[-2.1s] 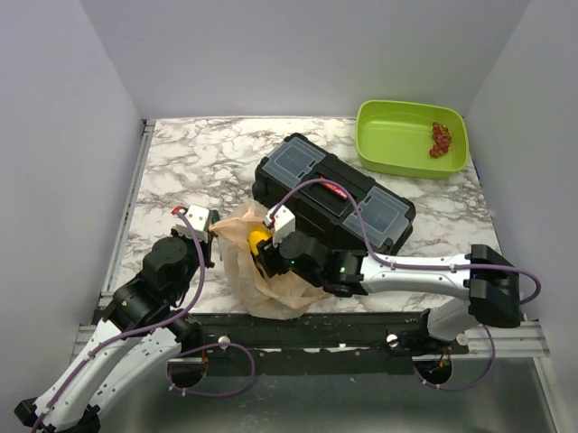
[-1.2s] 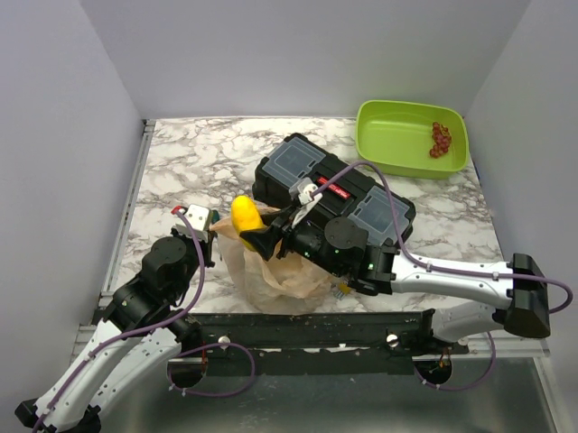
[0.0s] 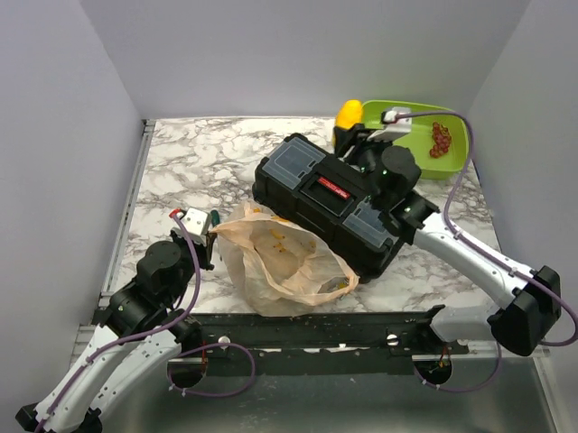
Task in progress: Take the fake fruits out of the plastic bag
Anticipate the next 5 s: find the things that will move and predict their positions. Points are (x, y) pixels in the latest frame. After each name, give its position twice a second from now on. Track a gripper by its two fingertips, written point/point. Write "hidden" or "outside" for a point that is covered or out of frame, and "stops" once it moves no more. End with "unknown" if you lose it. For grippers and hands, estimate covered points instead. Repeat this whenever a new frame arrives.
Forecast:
yellow mango: (348, 122) hidden hidden (408, 155) (401, 152) hidden (404, 151) stops
translucent peach plastic bag: (282, 261) (282, 261) (282, 261) (282, 261) (282, 261) (282, 261) (280, 261) (278, 261) (275, 262) (272, 262) (269, 265)
robot's right gripper: (340, 126)/(358, 128) (390, 125)/(405, 131) (417, 138)/(429, 146) (408, 151)/(421, 158) (403, 148)/(424, 159) (373, 131)/(398, 141) (282, 168)/(305, 161) (251, 246)/(259, 236) (263, 252)/(268, 247) (248, 266)/(264, 250) (236, 278)/(255, 258)

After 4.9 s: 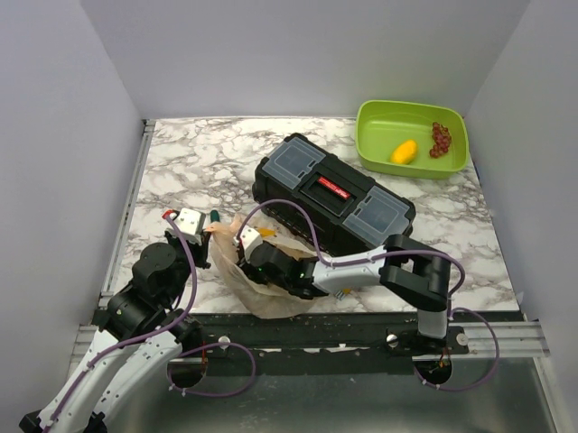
small dark fruit with green top: hidden hidden hidden hidden (260, 234) (250, 222) (243, 187) (318, 159) hidden hidden hidden
translucent peach plastic bag: (269, 265) (268, 266) (274, 261) (278, 261) (283, 259) (284, 259) (287, 263) stops
robot's right gripper: (236, 277)/(256, 257) (247, 274)/(262, 260) (242, 254)/(259, 241) (253, 247)/(272, 235) (249, 231)/(269, 219) (232, 220)/(250, 208) (218, 180)/(240, 169) (310, 146)/(336, 142) (375, 127)/(399, 130) (407, 129)/(426, 137) (399, 148)/(416, 155)

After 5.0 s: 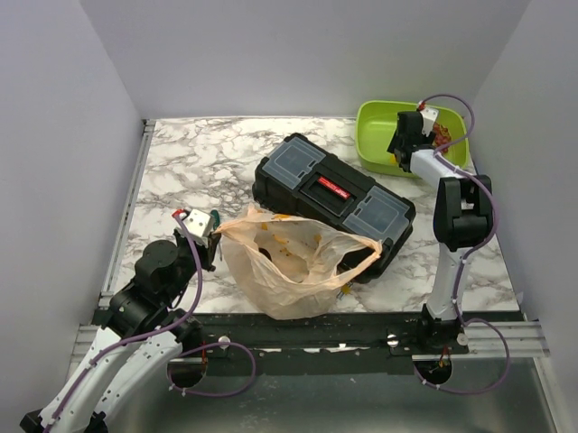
round dark brown fruit: (261, 258) (261, 258) (261, 258) (261, 258) (261, 258) (261, 258) (261, 258) (262, 258) (263, 260) (265, 262) (252, 242)
translucent peach plastic bag: (292, 262) (292, 262) (292, 262) (292, 262) (292, 262) (290, 263) (288, 263) (284, 266) (284, 274) (283, 271) (276, 255)
robot's right gripper: (400, 148)/(417, 155) (395, 152)/(412, 159) (401, 135)/(423, 144) (392, 145)/(412, 154) (349, 148)/(372, 150) (274, 232)/(290, 217) (285, 260)/(297, 248) (305, 278)/(320, 263) (311, 299)/(327, 282) (312, 300)/(328, 285) (282, 270)/(304, 259)

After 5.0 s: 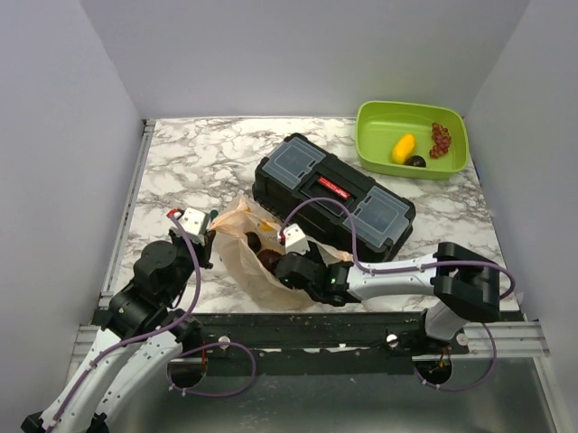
dark red apple: (269, 261) (266, 257) (263, 256) (261, 255) (263, 256) (264, 257) (262, 256) hidden (260, 253) (262, 246) (260, 238)
round dark brown fruit: (252, 242) (252, 243) (250, 241) (250, 240) (250, 240) (250, 240) (250, 240) (250, 240) (250, 240) hidden (265, 259)
robot's left gripper: (216, 230)/(216, 230) (215, 230)/(215, 230) (218, 232)/(218, 232) (220, 238)/(220, 238) stops
robot's right gripper: (282, 270)/(304, 259) (265, 266)/(290, 251) (254, 265)/(278, 248) (254, 267)/(278, 250) (256, 249)/(279, 237) (259, 258)/(265, 254) (245, 254)/(267, 240) (246, 255)/(264, 244) (249, 254)/(268, 243) (251, 243)/(271, 232) (251, 233)/(269, 222)

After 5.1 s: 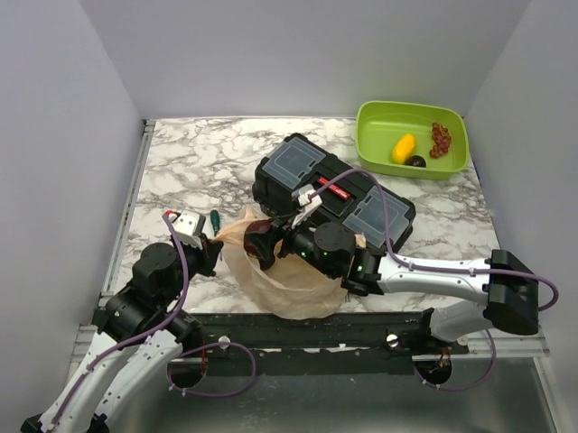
dark red apple: (259, 236) (256, 211) (306, 180) (355, 155) hidden hidden hidden hidden (446, 161) stops
robot's right gripper: (248, 232)/(266, 221) (235, 202)/(253, 191) (298, 165)/(321, 161) (381, 132)/(405, 140) (423, 142)/(441, 153) (428, 137)/(444, 149) (424, 140)/(446, 155) (422, 124)/(447, 141) (332, 152)/(357, 151) (275, 244)/(286, 227) (263, 277)/(268, 271)

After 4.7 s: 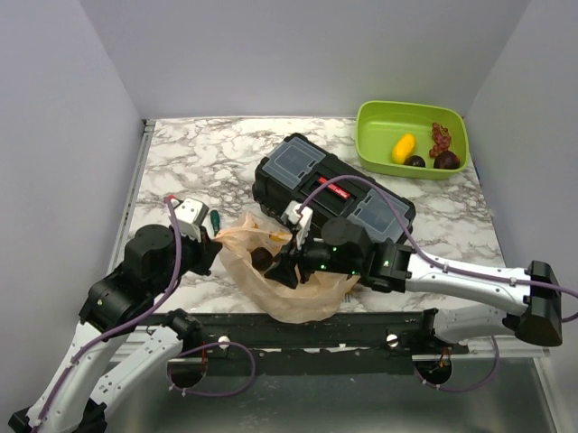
round dark brown fruit: (261, 259) hidden hidden hidden hidden hidden hidden (256, 248) (254, 248) hidden hidden
translucent peach plastic bag: (286, 268) (283, 274) (281, 280) (280, 277) (278, 272) (278, 264) (278, 262) (278, 262) (280, 263) (280, 266) (279, 269)
robot's left gripper: (222, 243)/(222, 243) (220, 246)/(220, 246) (218, 244)/(218, 244) (214, 244)/(214, 244) (219, 244)/(219, 244) (224, 244)/(224, 244) (224, 243)/(224, 243) (221, 240)/(221, 240) (216, 238)/(216, 238) (214, 238)/(214, 238) (201, 240)/(232, 240)
robot's right gripper: (265, 270)/(273, 257) (250, 296)/(254, 289) (241, 290)/(255, 274) (249, 270)/(267, 259) (244, 265)/(268, 251) (241, 261)/(259, 249) (254, 251)/(256, 249) (258, 254)/(258, 254) (256, 254)/(256, 254) (251, 253)/(252, 253) (227, 275)/(231, 270)

